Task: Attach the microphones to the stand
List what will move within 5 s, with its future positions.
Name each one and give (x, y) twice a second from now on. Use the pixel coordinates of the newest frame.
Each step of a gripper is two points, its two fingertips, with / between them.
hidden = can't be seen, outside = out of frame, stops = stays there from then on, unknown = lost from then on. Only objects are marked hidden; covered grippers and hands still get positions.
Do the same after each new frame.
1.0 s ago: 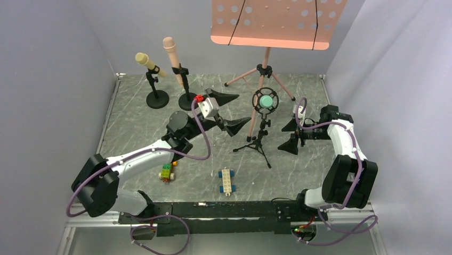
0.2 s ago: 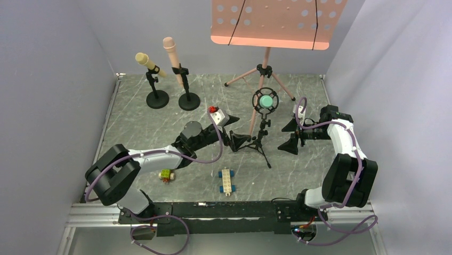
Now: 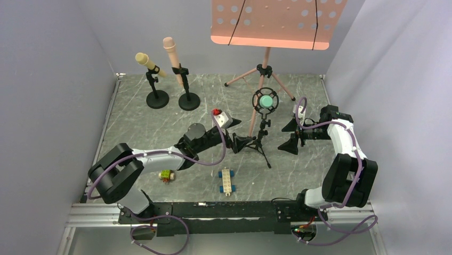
green microphone on black tripod stand: (261, 125) (261, 125) (261, 125) (261, 125) (259, 123) (247, 118) (219, 107) (216, 89) (217, 76) stops
robot's left gripper: (242, 122)/(252, 138) (247, 128)/(258, 144) (257, 123)/(265, 134) (263, 126)/(265, 130) (263, 128)/(263, 128) (252, 125)/(252, 125) (224, 112)/(224, 113) (220, 92)/(221, 92) (222, 78)/(222, 79) (218, 75)/(224, 80) (206, 78)/(221, 88)

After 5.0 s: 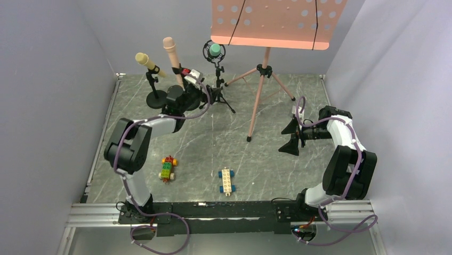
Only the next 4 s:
robot's left gripper: (205, 79)/(220, 88) (186, 98)/(204, 107) (143, 114)/(163, 116) (143, 129)/(163, 130) stops
robot's right gripper: (279, 149)/(281, 133) (281, 147)/(285, 130) (291, 128)/(303, 113) (306, 107)/(327, 106) (304, 108)/(323, 108) stops

